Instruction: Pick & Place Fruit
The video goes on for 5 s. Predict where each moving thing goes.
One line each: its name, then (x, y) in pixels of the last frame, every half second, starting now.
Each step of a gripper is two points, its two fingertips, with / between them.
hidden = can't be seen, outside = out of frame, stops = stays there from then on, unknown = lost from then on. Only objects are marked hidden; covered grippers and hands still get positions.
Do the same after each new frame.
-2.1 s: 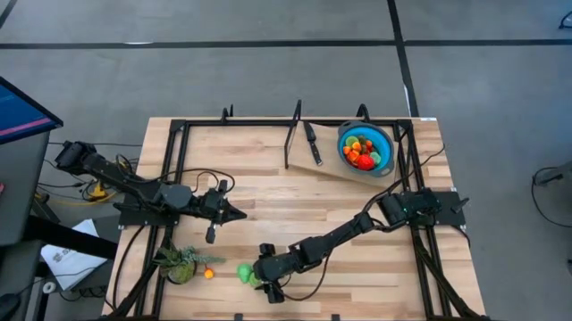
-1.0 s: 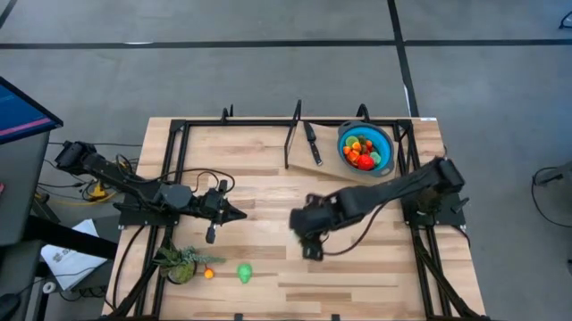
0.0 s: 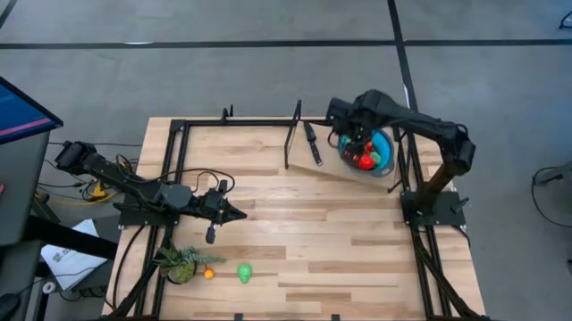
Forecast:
green pear: (245, 272) (245, 272) (245, 272) (245, 272) (245, 272) (245, 272) (245, 272) (255, 258) (269, 236) (274, 226) (274, 225)
robot's left gripper: (247, 216)/(247, 216) (247, 216)/(247, 216) (245, 221)/(245, 221) (243, 230)/(243, 230) (241, 244)/(241, 244) (234, 260)/(234, 260) (235, 279)/(235, 279) (251, 269)/(251, 269) (267, 242)/(267, 242) (272, 236)/(272, 236) (257, 228)/(257, 228)
robot's right gripper: (354, 151)/(359, 139) (363, 140)/(372, 127) (334, 148)/(336, 141) (302, 186)/(302, 185) (284, 222)/(284, 222) (275, 225)/(275, 225) (277, 224)/(277, 224) (295, 218)/(295, 218) (320, 234)/(320, 234) (324, 235)/(324, 235) (317, 229)/(317, 229)

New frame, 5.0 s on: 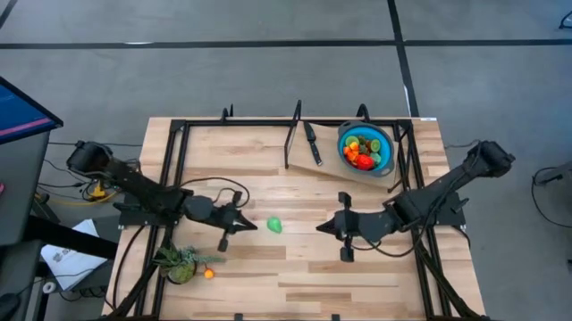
robot's right gripper: (317, 229)/(317, 229) (302, 230)/(303, 227) (282, 241)/(290, 222) (269, 234)/(277, 216) (270, 230)/(276, 217) (271, 230)/(275, 220) (280, 229)/(283, 219) (305, 214)/(309, 204) (340, 178)/(345, 169) (363, 151)/(369, 142) (364, 143)/(375, 131)

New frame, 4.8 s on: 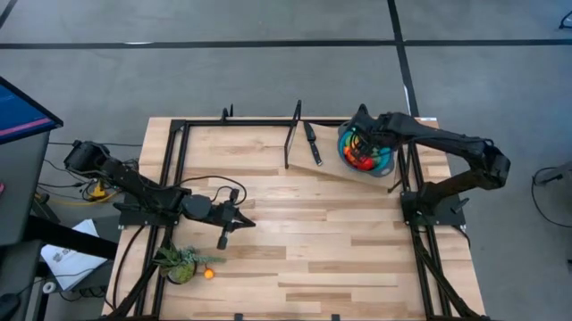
robot's left gripper: (255, 225)/(255, 225) (255, 225)/(255, 225) (255, 225)/(255, 225) (255, 225)/(255, 225) (255, 225)/(255, 225) (255, 225)/(255, 225) (254, 228)/(254, 228) (244, 237)/(244, 237) (225, 249)/(225, 249) (207, 277)/(207, 277) (203, 273)/(203, 277)
robot's right gripper: (364, 144)/(374, 134) (362, 145)/(373, 133) (354, 152)/(364, 138) (353, 145)/(364, 133) (351, 149)/(360, 138) (351, 156)/(352, 154) (348, 170)/(348, 170) (330, 214)/(330, 214) (317, 208)/(317, 208) (309, 190)/(309, 190) (310, 187)/(310, 187)

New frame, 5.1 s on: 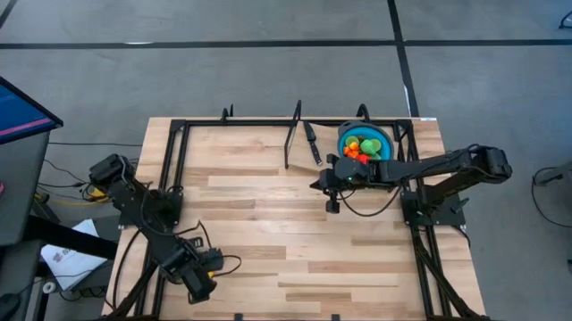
small orange fruit: (209, 274) (209, 274) (210, 272) hidden (241, 267) (258, 246) (268, 215) (274, 193) (275, 189) stops
robot's left gripper: (202, 270)/(203, 278) (205, 268)/(205, 281) (209, 267)/(210, 278) (209, 274)/(209, 281) (228, 276)/(229, 283) (260, 246)/(260, 252) (271, 215)/(271, 219) (276, 193)/(277, 196) (277, 190)/(278, 193) stops
robot's right gripper: (310, 187)/(310, 187) (311, 187)/(311, 187) (311, 187)/(311, 187) (311, 187)/(311, 187) (311, 187)/(311, 187) (310, 191)/(310, 191) (307, 193)/(307, 193) (298, 197)/(297, 194) (282, 203)/(281, 179) (267, 203)/(265, 184) (267, 195)/(266, 186)

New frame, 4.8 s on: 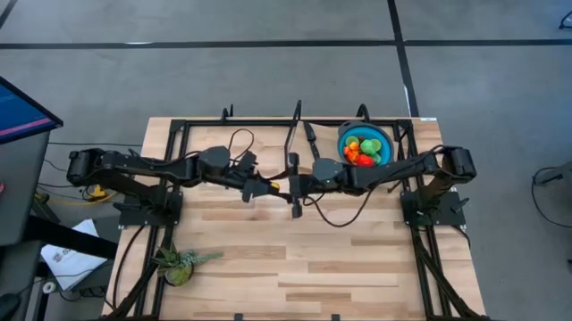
small orange fruit: (274, 186) (274, 183) (300, 170) (327, 158) (352, 148) (355, 151) (357, 152) hidden (357, 152) stops
robot's left gripper: (278, 189)/(278, 192) (277, 183)/(278, 186) (279, 171)/(279, 179) (278, 161)/(279, 169) (278, 162)/(279, 169) (278, 168)/(278, 174) (276, 175)/(275, 179) (274, 177)/(274, 177) (246, 182)/(246, 182) (230, 172)/(230, 172) (223, 162)/(223, 162)
robot's right gripper: (267, 198)/(266, 186) (267, 194)/(266, 186) (276, 185)/(276, 177) (323, 163)/(324, 157) (353, 152)/(356, 146) (360, 159)/(365, 149) (357, 158)/(358, 156) (338, 169)/(338, 169) (331, 189)/(331, 189) (341, 180)/(341, 180) (354, 175)/(354, 175)

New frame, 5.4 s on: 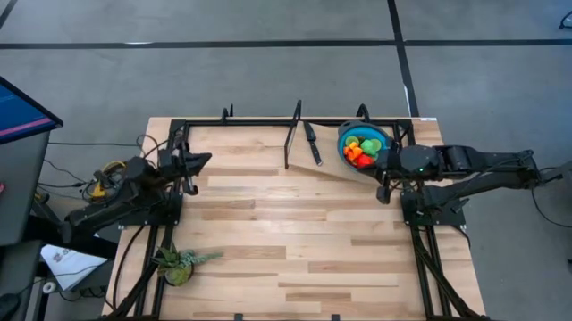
robot's left gripper: (213, 154)/(213, 155) (208, 144)/(208, 144) (218, 156)/(218, 156) (221, 164)/(221, 164) (222, 164)/(222, 164) (222, 165)/(222, 165) (224, 168)/(224, 168) (227, 172)/(227, 172) (228, 172)/(228, 172) (228, 171)/(228, 171) (230, 181)/(230, 181)
robot's right gripper: (358, 171)/(358, 171) (360, 168)/(360, 168) (363, 167)/(363, 167) (383, 163)/(383, 163) (404, 157)/(404, 157) (392, 161)/(392, 161) (365, 182)/(365, 182) (360, 190)/(360, 190) stops

